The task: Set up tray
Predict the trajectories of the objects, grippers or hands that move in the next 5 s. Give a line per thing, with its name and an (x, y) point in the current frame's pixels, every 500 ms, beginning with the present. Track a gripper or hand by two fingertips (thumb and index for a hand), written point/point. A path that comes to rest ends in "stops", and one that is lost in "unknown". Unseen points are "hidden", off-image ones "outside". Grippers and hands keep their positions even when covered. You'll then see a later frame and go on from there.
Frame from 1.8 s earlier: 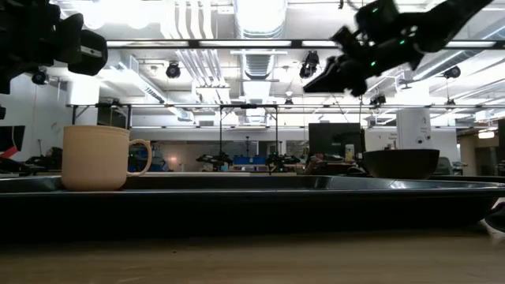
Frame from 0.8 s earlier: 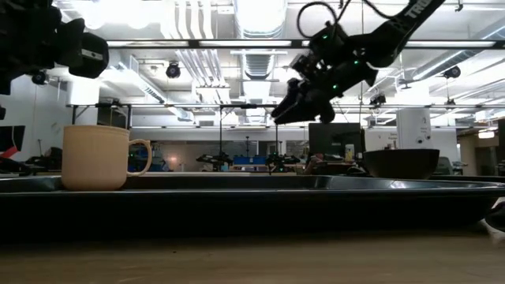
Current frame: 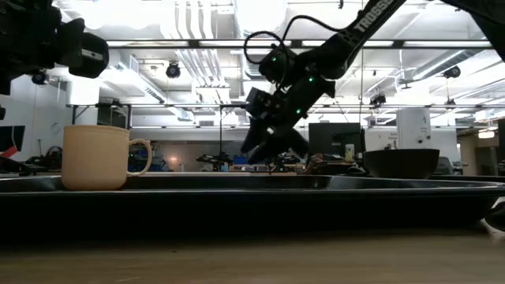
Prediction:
hand on the left: outside outside outside outside outside outside outside (442, 35)/(395, 24) (359, 18)/(326, 10) (288, 40)/(245, 27) (256, 57)/(205, 36)
hand on the right: outside outside outside outside outside outside outside outside outside (462, 17)/(445, 21) (431, 15)/(418, 21)
robot's right gripper: (248, 163)/(241, 154) (242, 177)/(235, 166) (241, 175)/(233, 165) (243, 171)/(236, 163) (244, 172)/(237, 165) (243, 171)/(236, 164) (261, 172)/(252, 166) (260, 175)/(250, 168) (253, 176)/(243, 168) (251, 180)/(240, 173) (254, 178)/(242, 173)

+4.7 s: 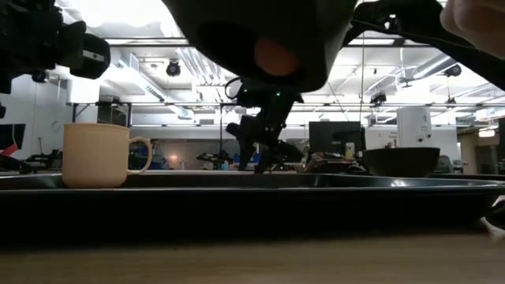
hand on the left: (278, 63)/(221, 43) (242, 53)/(195, 30) (206, 42)/(169, 17) (185, 36)/(154, 9) outside outside outside outside outside outside outside
hand on the right: (462, 17)/(445, 21) (410, 13)/(401, 21) (358, 9)/(356, 21) (327, 6)/(330, 21) outside outside outside outside outside outside outside
robot's left gripper: (80, 44)/(65, 40) (80, 44)/(65, 40) (80, 44)/(65, 40) (80, 44)/(65, 40) (80, 44)/(65, 40) (80, 44)/(65, 40) (80, 44)/(65, 40) (80, 44)/(65, 40) (81, 44)/(65, 39) (110, 62)/(100, 58) (130, 58)/(125, 55)
robot's right gripper: (252, 179)/(240, 173) (255, 178)/(243, 172) (251, 174)/(240, 168) (249, 173)/(238, 167) (248, 173)/(239, 169) (248, 147)/(243, 145) (232, 127)/(232, 127) (227, 97)/(227, 97) (257, 68)/(257, 68) (295, 56)/(294, 56) (336, 46)/(336, 46)

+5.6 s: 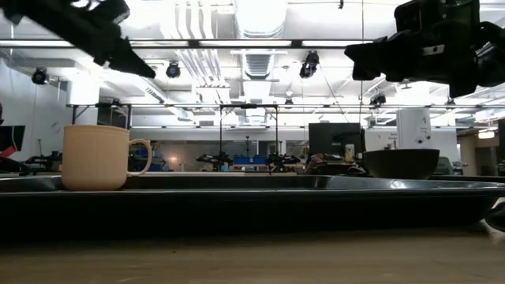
white plate: (186, 179) (186, 179) (186, 179) (186, 179) (186, 179) (186, 179) (186, 178) (186, 173) (189, 162) (193, 148) (196, 135)
robot's left gripper: (152, 87)/(152, 88) (186, 122)/(185, 125) (205, 161)/(204, 165) (201, 165)/(201, 168) (203, 172)/(203, 174) (199, 176)/(200, 179) (194, 182)/(194, 185) (195, 181)/(195, 181) (196, 160)/(196, 160) (201, 145)/(201, 145) (194, 127)/(194, 127)

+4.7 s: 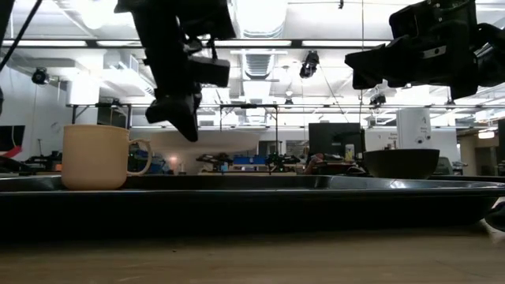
white plate: (194, 143) (197, 129) (200, 116) (185, 116) (135, 133) (84, 172) (65, 186) (63, 188) stops
robot's left gripper: (195, 141)/(195, 141) (193, 116)/(193, 116) (177, 90)/(177, 90) (150, 114)/(150, 114) (53, 121)/(53, 121) outside outside outside outside (41, 68)/outside (105, 28)/(73, 20)

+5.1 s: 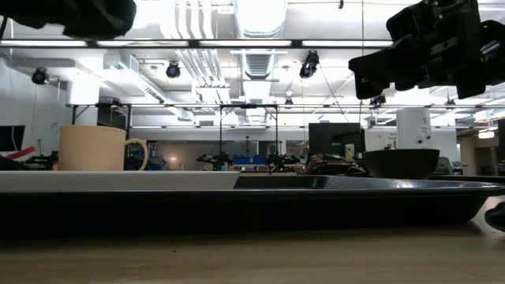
robot's left gripper: (112, 25)/(86, 16) (118, 36)/(103, 30) (108, 25)/(93, 19) (96, 25)/(80, 18) (87, 26)/(71, 19) (91, 38)/(75, 33) (107, 51)/(96, 48) (107, 71)/(95, 71) (109, 82)/(97, 82) (110, 97)/(98, 98) (115, 66)/(104, 65)
robot's right gripper: (347, 66)/(347, 66) (339, 61)/(339, 61) (327, 63)/(327, 63) (315, 64)/(315, 64) (316, 89)/(316, 89) (312, 93)/(312, 93) (329, 115)/(329, 115) (336, 122)/(336, 122) (354, 133)/(354, 133) (359, 136)/(360, 136) (359, 138)/(363, 138)

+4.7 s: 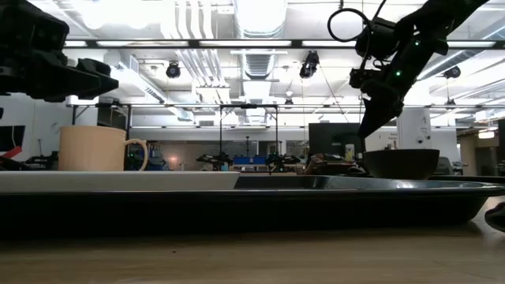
dark bowl: (401, 165) (401, 165) (401, 165) (401, 165) (398, 165) (383, 165) (368, 153) (327, 125) (281, 114) (235, 106) (188, 100)
robot's left gripper: (111, 98)/(99, 99) (115, 58)/(104, 55) (102, 33)/(90, 29) (103, 49)/(91, 47) (104, 51)/(91, 48) (104, 51)/(91, 48) (104, 53)/(92, 50) (105, 54)/(92, 52) (106, 57)/(93, 55) (106, 59)/(94, 57) (107, 62)/(94, 60)
robot's right gripper: (359, 137)/(361, 138) (360, 138)/(365, 139) (370, 143)/(375, 142) (370, 162)/(374, 160) (365, 162)/(368, 161) (370, 163)/(370, 162) (358, 150)/(358, 150) (323, 118)/(323, 118) (280, 110)/(280, 110) (249, 84)/(249, 84) (218, 84)/(218, 84)

